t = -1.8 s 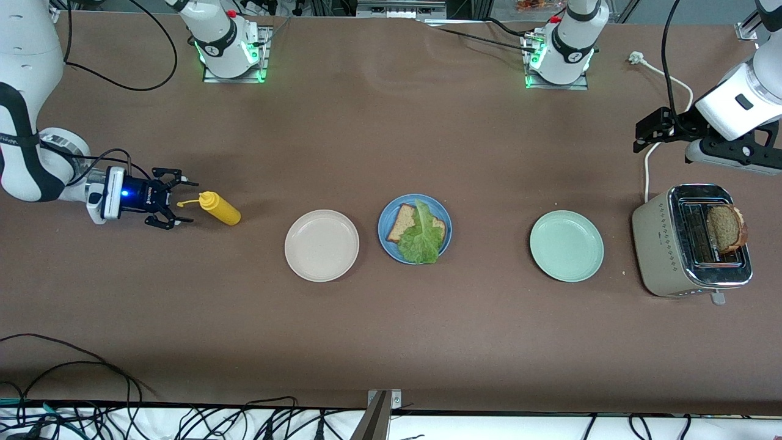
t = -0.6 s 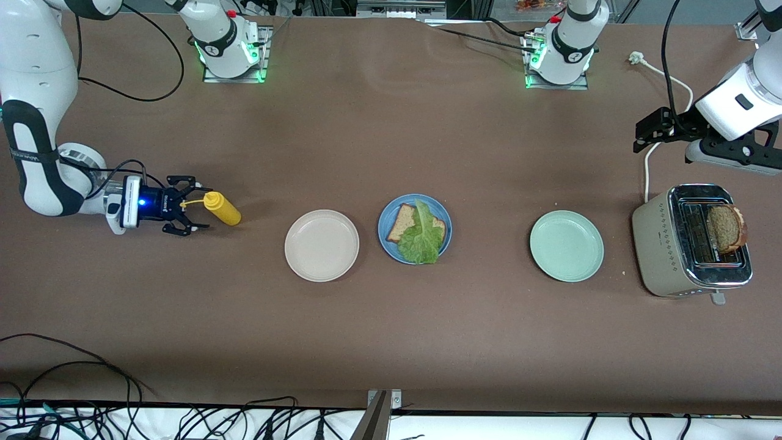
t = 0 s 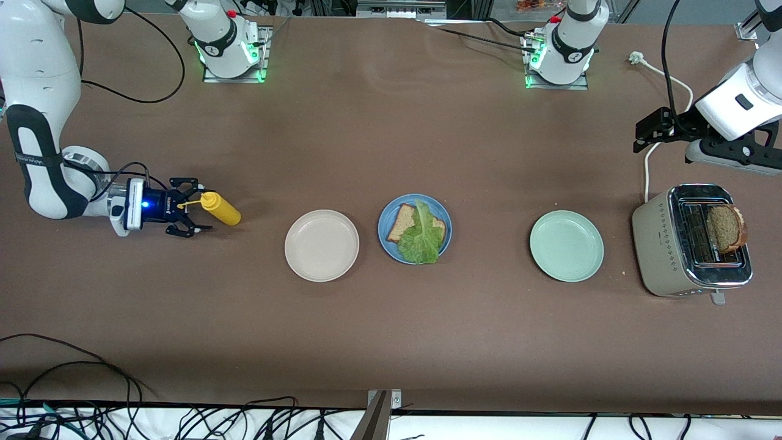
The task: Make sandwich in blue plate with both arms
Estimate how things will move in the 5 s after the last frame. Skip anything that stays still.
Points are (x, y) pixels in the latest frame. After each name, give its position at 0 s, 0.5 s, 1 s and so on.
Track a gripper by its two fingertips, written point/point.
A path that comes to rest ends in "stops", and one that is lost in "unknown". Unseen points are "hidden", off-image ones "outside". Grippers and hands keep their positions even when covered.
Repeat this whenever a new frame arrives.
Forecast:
yellow mustard bottle: (221, 208) (222, 209) (222, 210) (219, 213) (196, 224) (199, 230) (218, 237) (240, 234) (263, 230) (289, 215) (316, 200)
robot's right gripper: (212, 226)/(214, 193) (217, 226)/(219, 194) (224, 224)/(225, 197) (227, 218)/(228, 205) (204, 227)/(204, 223) (204, 234)/(205, 231) (227, 241)/(229, 238) (251, 241)/(253, 238) (274, 230)/(276, 227) (287, 222)/(290, 219) (304, 211)/(307, 209)

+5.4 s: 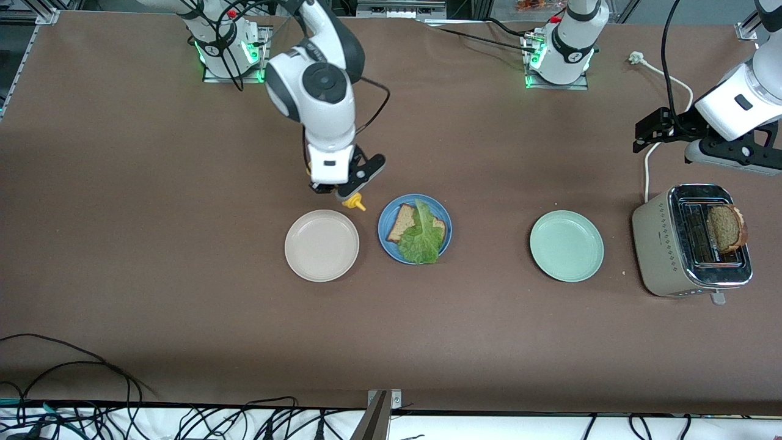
yellow mustard bottle: (338, 187) (347, 179) (355, 178) (358, 182) (360, 198) (359, 205) (363, 204) (338, 199) (296, 212) (248, 228) (217, 228)
robot's right gripper: (334, 192)/(337, 190) (351, 182)/(353, 179) (360, 184)/(362, 181) (357, 187)/(359, 184) (360, 204)/(360, 201) (360, 212)/(360, 210) (363, 212)/(363, 209) (349, 206)/(351, 203) (298, 215)/(300, 212) (239, 226)/(242, 223) (214, 236)/(216, 233)

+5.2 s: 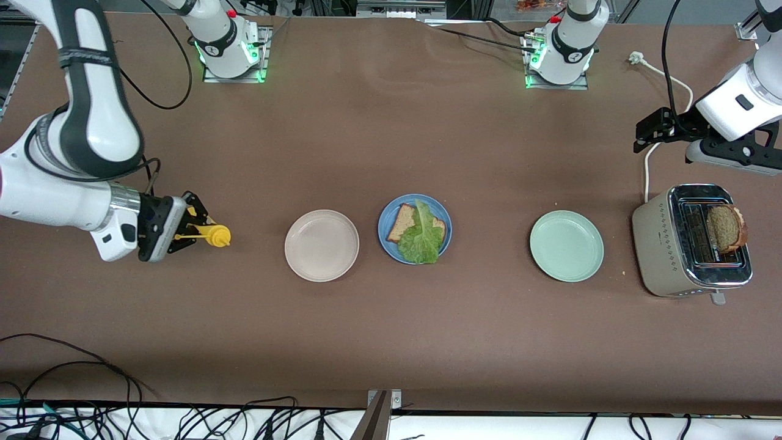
yellow mustard bottle: (207, 229) (218, 215) (217, 201) (210, 188) (209, 185) (209, 183) (209, 187) stops
robot's left gripper: (637, 148)/(684, 158) (637, 148)/(684, 158) (637, 148)/(684, 158) (637, 148)/(684, 158) (637, 148)/(684, 158) (637, 148)/(684, 158) (637, 148)/(684, 158) (637, 148)/(685, 158) (638, 149)/(686, 158) (651, 156)/(697, 163) (676, 173)/(721, 181)
robot's right gripper: (214, 232)/(216, 228) (225, 217)/(225, 214) (225, 203)/(225, 199) (219, 187)/(219, 184) (215, 186)/(215, 183) (216, 183)/(215, 180) (215, 186)/(214, 183) (215, 185)/(215, 183) (216, 187)/(216, 185) (217, 192)/(214, 182) (216, 201)/(208, 177)

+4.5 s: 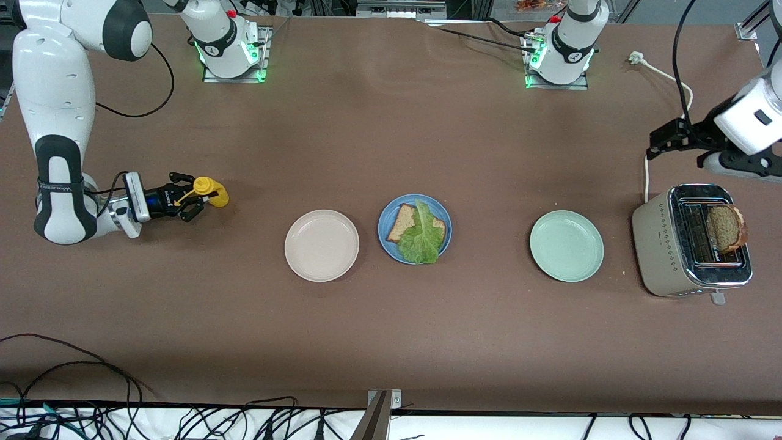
robot's left gripper: (648, 154)/(694, 162) (671, 170)/(717, 178) (691, 184)/(736, 194) (691, 184)/(736, 194) (690, 184)/(736, 194) (691, 184)/(736, 194) (698, 186)/(742, 197) (719, 198)/(762, 209) (725, 206)/(766, 216) (725, 220)/(764, 227) (726, 224)/(751, 223)
robot's right gripper: (217, 191)/(215, 183) (216, 201)/(209, 177) (204, 204)/(197, 178) (191, 205)/(183, 175) (161, 210)/(153, 178) (131, 215)/(122, 179) (99, 207)/(95, 167) (92, 186)/(99, 145) (89, 159)/(121, 126) (104, 160)/(149, 140) (110, 170)/(154, 157)

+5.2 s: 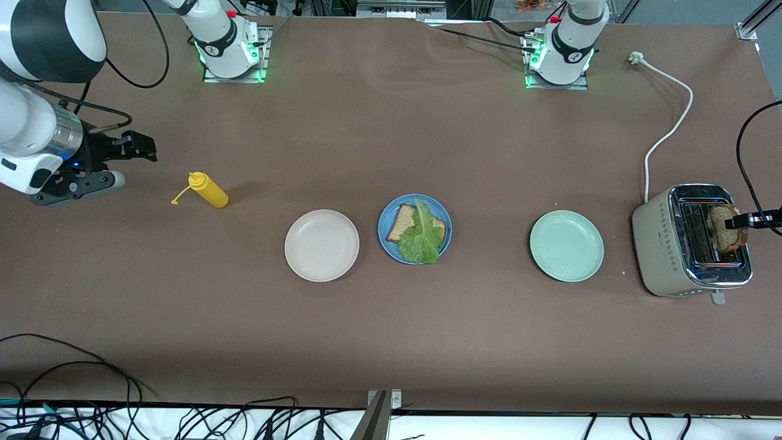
toasted bread slice: (721, 229) (719, 228) (722, 213) (664, 201) (598, 189) (492, 182) (424, 203) (412, 214) (414, 218) stops
robot's left gripper: (726, 224)/(742, 224) (724, 223)/(729, 222) (741, 205)/(745, 205) (707, 182)/(712, 183) (622, 178)/(625, 180) (508, 181)/(510, 183) (440, 202)/(442, 203) (429, 213)/(430, 215) (434, 219)/(438, 226) (448, 222)/(458, 240) (467, 218)/(484, 238)
robot's right gripper: (107, 170)/(151, 158) (89, 162)/(136, 157) (78, 160)/(125, 157) (83, 160)/(129, 157) (77, 159)/(123, 157) (69, 158)/(115, 158) (68, 158)/(114, 159) stops

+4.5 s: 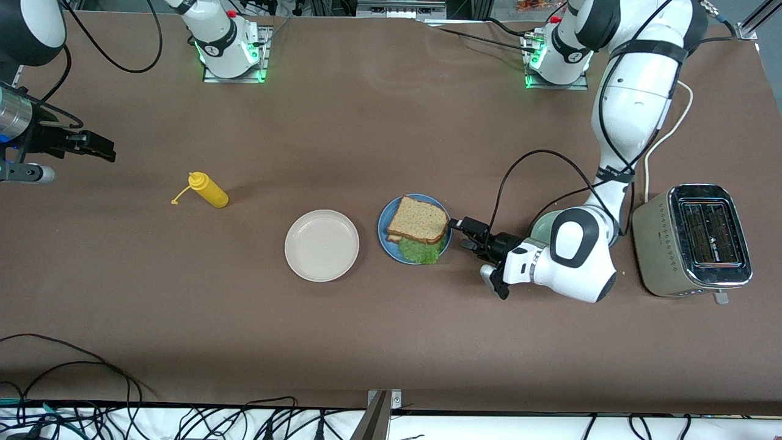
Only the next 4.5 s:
robot's left gripper: (449, 222)/(460, 240) (469, 217)/(488, 237) (525, 194)/(555, 217) (584, 162)/(623, 186) (619, 157)/(665, 178) (641, 150)/(691, 164) stops

